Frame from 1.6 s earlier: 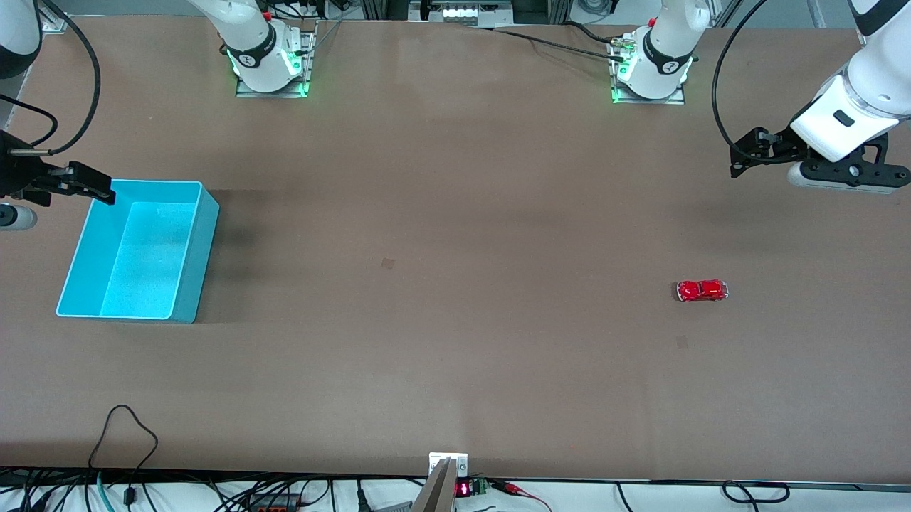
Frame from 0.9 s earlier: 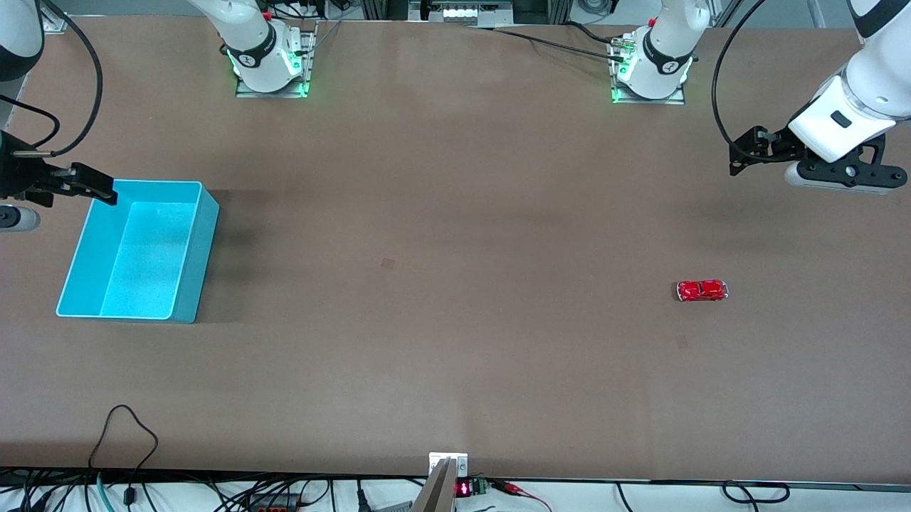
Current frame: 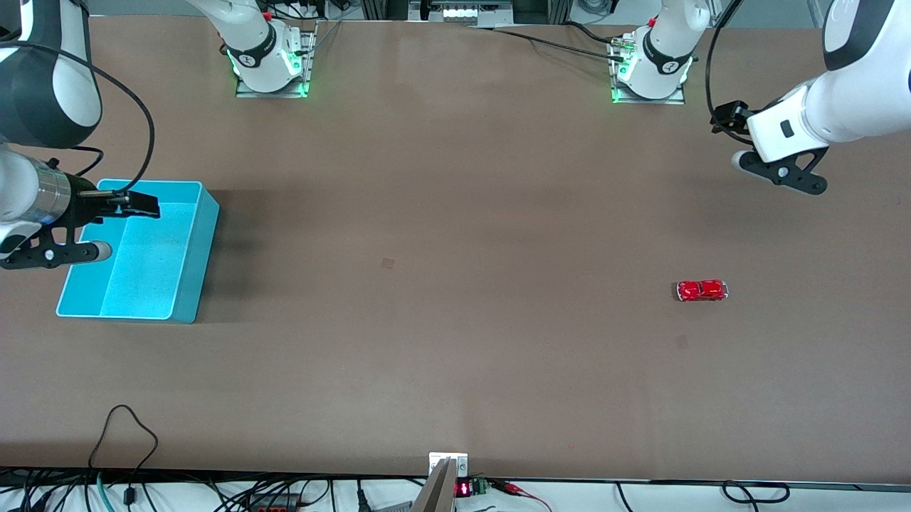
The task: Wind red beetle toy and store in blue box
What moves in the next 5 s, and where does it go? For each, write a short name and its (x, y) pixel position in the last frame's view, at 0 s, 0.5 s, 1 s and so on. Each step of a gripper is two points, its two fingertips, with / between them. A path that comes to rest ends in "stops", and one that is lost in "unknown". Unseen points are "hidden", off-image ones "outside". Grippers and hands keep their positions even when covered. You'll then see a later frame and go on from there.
red beetle toy car: (702, 290) (702, 290) (702, 290) (702, 290) (703, 290) (705, 290) (728, 287) (764, 283) (756, 284) (699, 287) (560, 297)
robot's left gripper: (718, 129)/(765, 146) (737, 156)/(766, 196) (735, 243)/(745, 284) (711, 264)/(718, 301) (705, 274)/(708, 301) (705, 281)/(707, 297) (726, 279)/(729, 295) (767, 273)/(771, 289) (765, 272)/(769, 290) (761, 258)/(765, 295) (767, 242)/(778, 282)

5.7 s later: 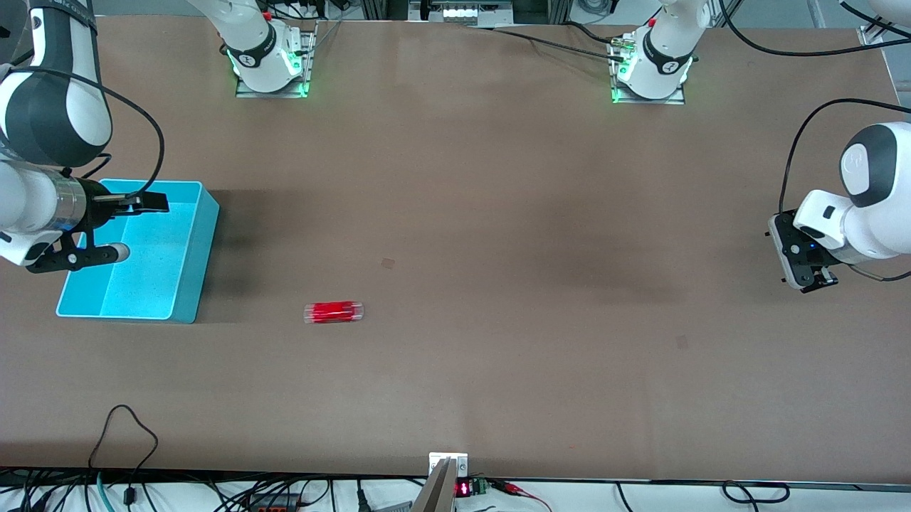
red beetle toy car: (333, 311) (222, 318) (221, 319) (221, 319) (221, 319) (221, 319) (221, 319) (230, 319) (251, 314) (235, 296) (191, 271)
robot's left gripper: (770, 235)/(786, 277) (770, 235)/(786, 277) (767, 232)/(784, 273) (746, 205)/(779, 241) (716, 183)/(763, 206) (718, 181)/(773, 192) (715, 170)/(769, 176) stops
robot's right gripper: (114, 213)/(163, 206) (113, 213)/(161, 206) (115, 215)/(163, 207) (146, 267)/(187, 245) (189, 318)/(208, 278) (211, 335)/(221, 296) (212, 333)/(222, 296) (220, 328)/(227, 304) (252, 327)/(261, 309) (219, 305)/(234, 291) (130, 264)/(149, 258)

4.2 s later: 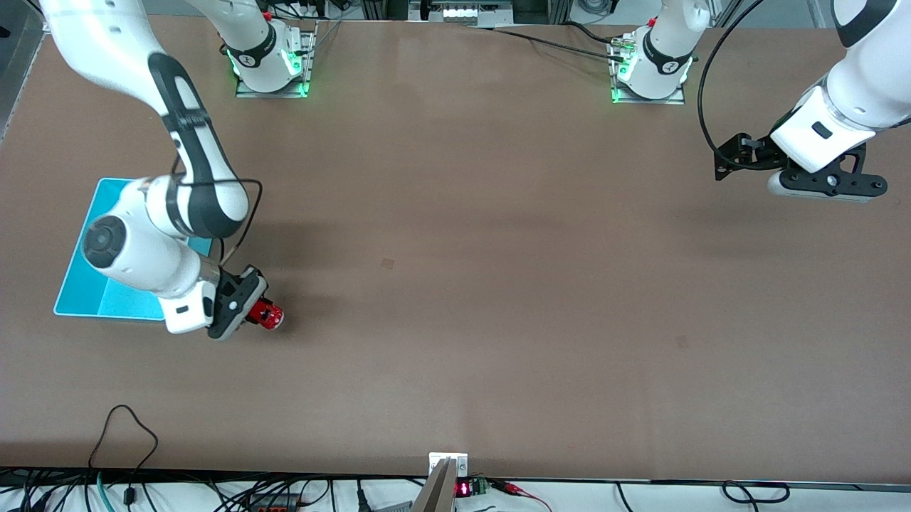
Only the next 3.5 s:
red beetle toy car: (260, 311) (217, 286) (174, 261) (147, 241) (157, 238) stops
robot's right gripper: (253, 319)/(265, 302) (180, 287)/(197, 276) (112, 248)/(131, 247) (138, 241)/(156, 243) (145, 237)/(165, 240) (125, 242)/(162, 246) (98, 223)/(143, 220) (61, 186)/(116, 181)

